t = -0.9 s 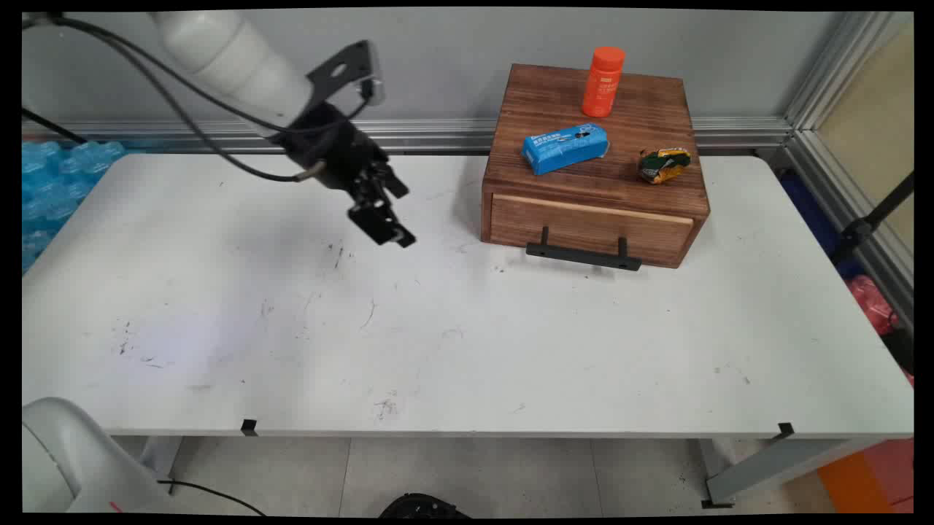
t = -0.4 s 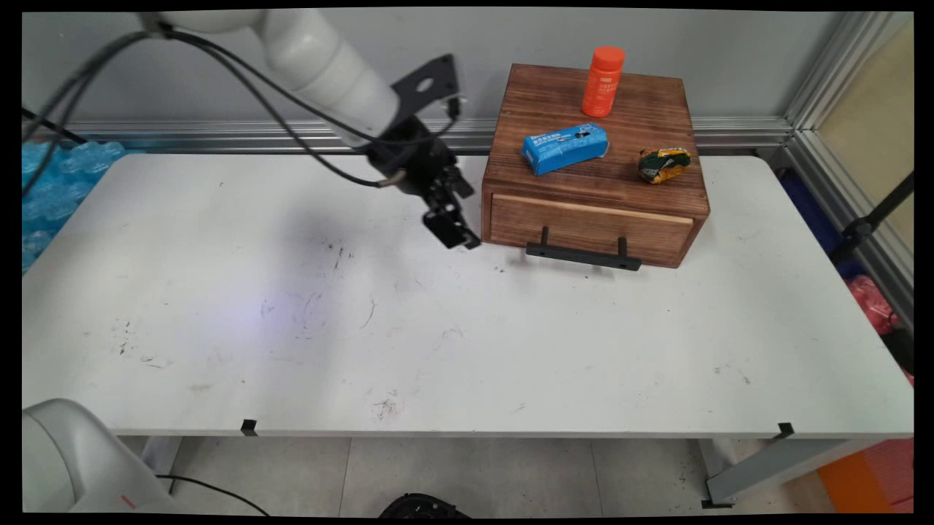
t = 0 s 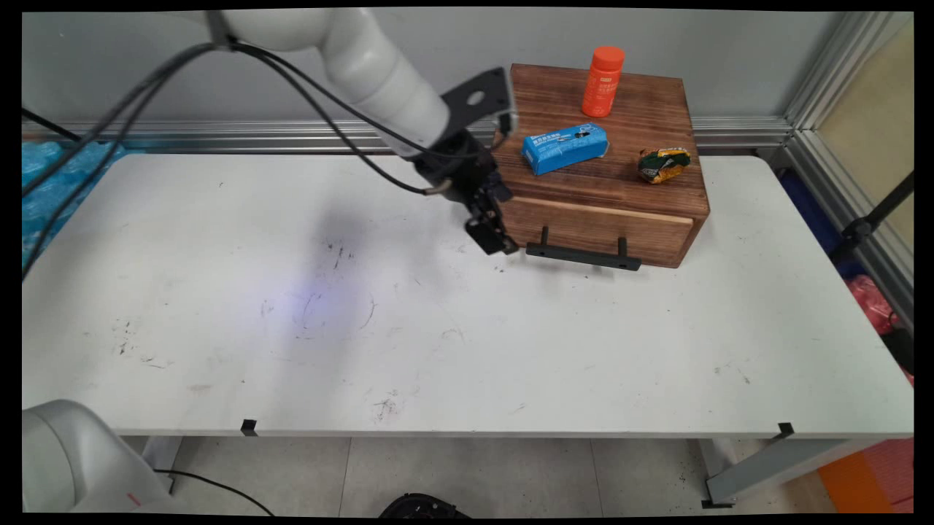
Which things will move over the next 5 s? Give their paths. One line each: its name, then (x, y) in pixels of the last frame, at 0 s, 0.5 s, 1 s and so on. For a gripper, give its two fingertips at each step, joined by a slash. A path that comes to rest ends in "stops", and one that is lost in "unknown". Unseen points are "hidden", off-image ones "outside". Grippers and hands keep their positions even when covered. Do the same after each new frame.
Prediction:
wooden drawer with black handle: (591, 169) (591, 169) (591, 169) (591, 169) (591, 169) (591, 177) (591, 189) (591, 209) (590, 232) (589, 254) (588, 276)
black robot gripper: (514, 251)/(508, 197) (545, 269)/(544, 214) (565, 288)/(564, 231) (573, 303)/(573, 243) (574, 309)/(576, 249) (574, 322)/(576, 260) (570, 343)/(574, 278) (565, 375)/(569, 306) (561, 411)/(567, 336) (554, 445)/(561, 366) (547, 478)/(556, 397)

